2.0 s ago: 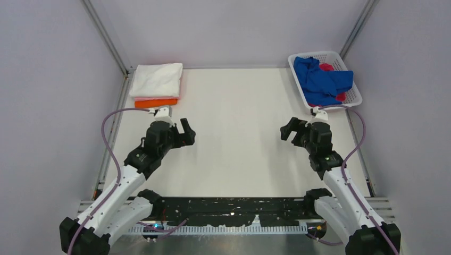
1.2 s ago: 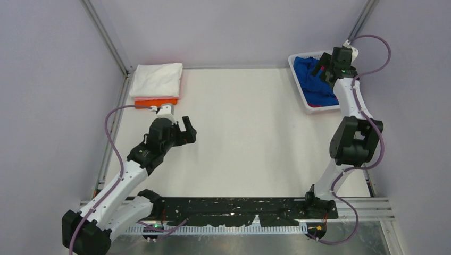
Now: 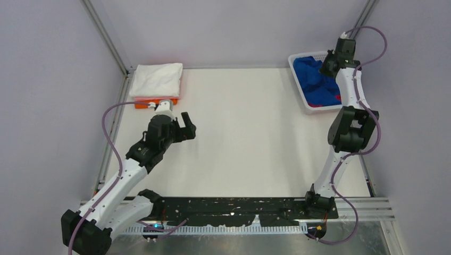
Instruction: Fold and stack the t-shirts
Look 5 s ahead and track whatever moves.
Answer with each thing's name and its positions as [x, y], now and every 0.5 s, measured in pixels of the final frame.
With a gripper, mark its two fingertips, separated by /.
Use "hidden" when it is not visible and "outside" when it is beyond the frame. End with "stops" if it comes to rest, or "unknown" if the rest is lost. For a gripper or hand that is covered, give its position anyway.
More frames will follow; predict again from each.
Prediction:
blue panda-print t-shirt: [319, 81] [301, 68] [246, 96] [231, 135] [232, 146] [233, 147] stops
robot's left gripper: [174, 129]/[194, 126] [172, 128]/[192, 124] [167, 134]/[187, 130] [162, 142]/[182, 136] [168, 150]/[188, 144] [171, 157]/[190, 151] [190, 142]/[206, 137] [199, 139]/[211, 137] [197, 145]/[210, 145] [200, 162]/[212, 164] [207, 165]/[207, 165]
robot's right gripper: [320, 71]/[321, 72] [303, 33]/[304, 33] [253, 48]/[253, 47] [270, 95]/[272, 95] [287, 121]/[308, 126] [285, 128]/[305, 132] [274, 131]/[292, 133] [263, 126]/[280, 127] [280, 130]/[298, 136] [287, 136]/[304, 144] [286, 139]/[301, 147]

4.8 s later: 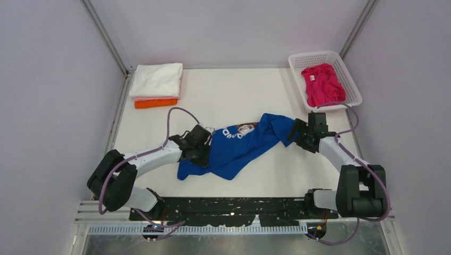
blue panda-print t-shirt: [235, 147] [237, 146] [238, 146] [236, 148] [239, 142] [242, 131] [239, 137] [229, 145] [225, 147] stops
robot's left gripper: [206, 165]/[207, 165] [206, 158]/[207, 158] [205, 157]/[205, 157] [202, 164]/[203, 164] [201, 154]/[201, 154] [194, 136]/[194, 136] [176, 134]/[177, 134] [178, 141]/[198, 138] [165, 154]/[185, 149] [174, 152]/[185, 148] [181, 141]/[181, 141]
robot's right gripper: [287, 139]/[303, 147] [283, 135]/[298, 143] [284, 127]/[298, 134] [287, 129]/[288, 130] [291, 118]/[292, 119] [303, 100]/[304, 101] [329, 94]/[330, 94] [291, 120]/[299, 124] [285, 121]/[304, 126] [265, 138]/[282, 140] [263, 138]/[280, 142]

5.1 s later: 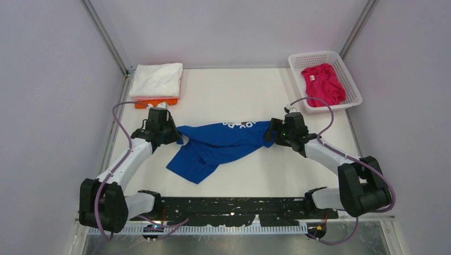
blue panda-print t-shirt: [223, 147] [220, 145] [221, 124] [224, 138] [236, 161] [244, 146] [247, 149] [246, 148] [243, 144] [245, 137] [247, 136]
robot's left gripper: [179, 136]/[179, 136] [172, 130]/[173, 130] [148, 109]/[149, 109] [90, 133]/[91, 133] [112, 110]/[112, 110] [168, 108]/[171, 106] [170, 110]/[187, 101] [189, 118]/[204, 110] [188, 145]/[205, 137] [223, 159]/[239, 157] [211, 147]/[228, 146]
robot's right gripper: [264, 137]/[277, 140] [270, 126]/[271, 126] [291, 95]/[292, 95] [339, 109]/[340, 108] [343, 98]/[345, 97] [271, 80]/[276, 81] [260, 91]/[278, 93] [262, 138]/[281, 141] [253, 120]/[271, 124] [229, 89]/[245, 91] [252, 108]/[271, 108]

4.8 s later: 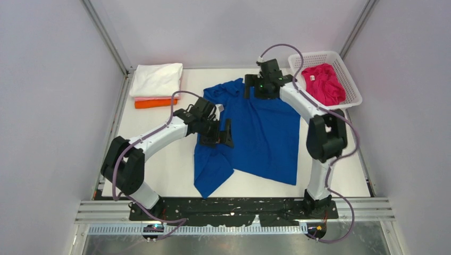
blue panda-print t-shirt: [247, 136] [247, 136] [247, 126] [247, 116] [247, 116] [247, 116] [247, 116] [247, 116] [247, 116] [247, 116] [249, 113]
robot's left gripper: [215, 147]/[232, 146] [209, 147]/[226, 143] [210, 128]/[226, 123] [190, 143]/[209, 141] [192, 174]/[208, 175] [199, 172]/[210, 173] [203, 172]/[203, 172] [203, 172]/[203, 172] [203, 172]/[204, 172] [204, 172]/[204, 172] [207, 156]/[208, 156]
robot's right gripper: [244, 98]/[261, 98] [260, 143]/[279, 144] [267, 114]/[284, 119] [279, 108]/[299, 114] [291, 125]/[310, 134] [292, 129]/[311, 137] [292, 130]/[311, 139] [291, 147]/[310, 156] [292, 154]/[303, 160] [292, 150]/[299, 154] [296, 145]/[297, 145]

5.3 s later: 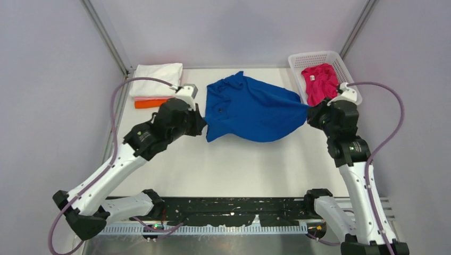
blue panda-print t-shirt: [252, 109] [250, 125] [236, 133] [226, 118] [209, 93] [206, 139] [222, 150] [239, 154] [240, 150] stops
robot's left gripper: [204, 122]/[205, 122] [154, 95]/[154, 96] [84, 55]/[85, 55] [129, 31]/[129, 31] [71, 66]/[72, 65] [42, 92]/[43, 92] [120, 46]/[121, 46] [181, 91]/[181, 91] [186, 86]/[187, 86] [185, 83]/[203, 82] [192, 101]/[209, 94]
robot's right gripper: [308, 111]/[310, 111] [346, 89]/[347, 89] [351, 76]/[353, 77] [325, 58]/[327, 59] [337, 66]/[339, 66] [349, 88]/[351, 87] [330, 74]/[332, 74] [296, 110]/[297, 110] [293, 101]/[294, 102] [286, 91]/[302, 98] [272, 99]/[289, 105]

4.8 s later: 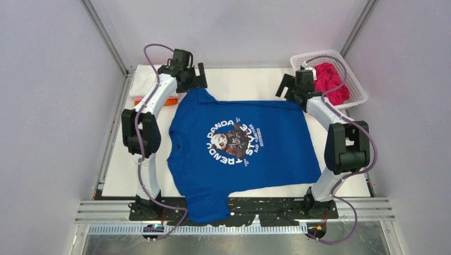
blue panda-print t-shirt: [240, 149] [240, 149] [240, 149] [241, 145] [242, 143] [242, 143] [242, 142] [241, 142] [240, 141] [240, 139] [239, 134]
robot's left gripper: [188, 91]/[206, 87] [197, 106]/[211, 97] [201, 102]/[214, 90] [216, 92]/[225, 79] [233, 74]/[242, 62] [216, 81]/[231, 72] [202, 129]/[217, 121] [194, 132]/[209, 124] [193, 129]/[209, 122] [189, 124]/[206, 116] [191, 125]/[208, 117]
robot's right gripper: [277, 93]/[295, 100] [268, 109]/[285, 114] [268, 110]/[285, 115] [268, 110]/[285, 116] [271, 110]/[288, 116] [272, 109]/[290, 115] [270, 103]/[286, 109] [270, 93]/[286, 99] [269, 76]/[285, 80] [267, 110]/[285, 113] [269, 123]/[287, 127]

